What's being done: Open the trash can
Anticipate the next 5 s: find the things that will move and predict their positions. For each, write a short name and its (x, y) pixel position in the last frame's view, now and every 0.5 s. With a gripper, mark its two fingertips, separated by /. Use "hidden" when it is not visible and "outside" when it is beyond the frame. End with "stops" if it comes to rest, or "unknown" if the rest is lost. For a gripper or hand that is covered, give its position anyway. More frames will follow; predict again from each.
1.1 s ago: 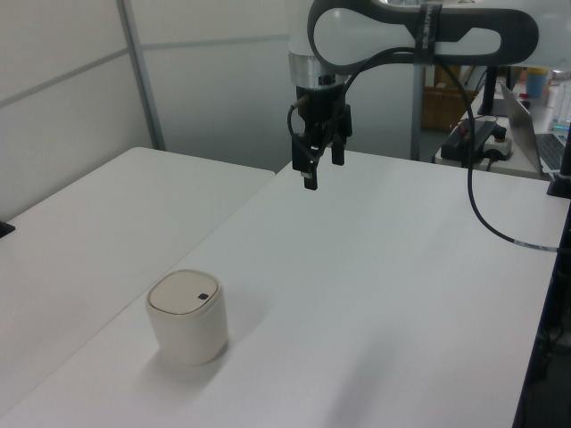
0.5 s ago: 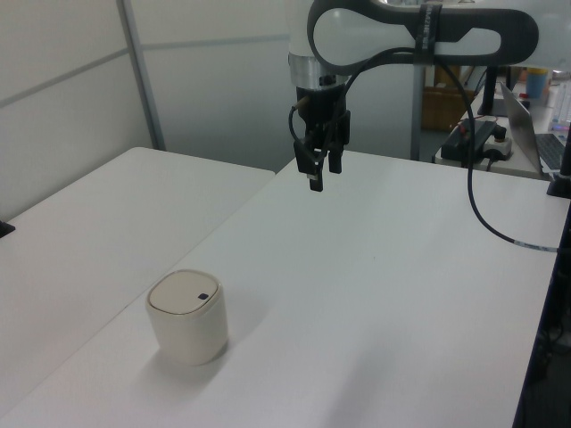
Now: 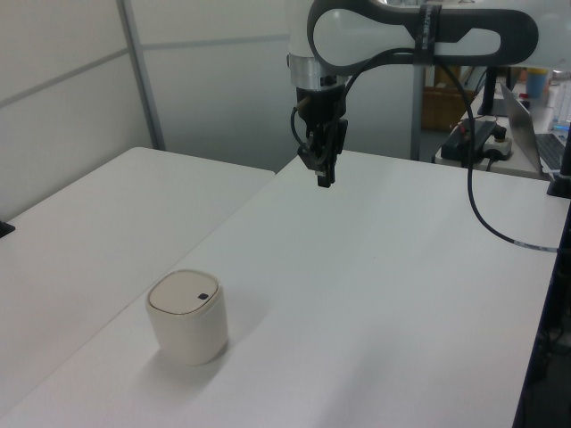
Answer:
cream trash can lid: (183, 292) (183, 292) (183, 292) (183, 292) (183, 292) (183, 293) (183, 293) (174, 283) (159, 265) stops
gripper: (329, 182)/(324, 187) (325, 190)/(324, 191) (270, 232)/(269, 233) (217, 262)/(215, 263) (195, 286)/(193, 288) (191, 298)/(190, 299) (192, 298)/(190, 300) (196, 290)/(194, 292) (217, 237)/(215, 238) (290, 194)/(287, 197) (326, 172)/(320, 179)

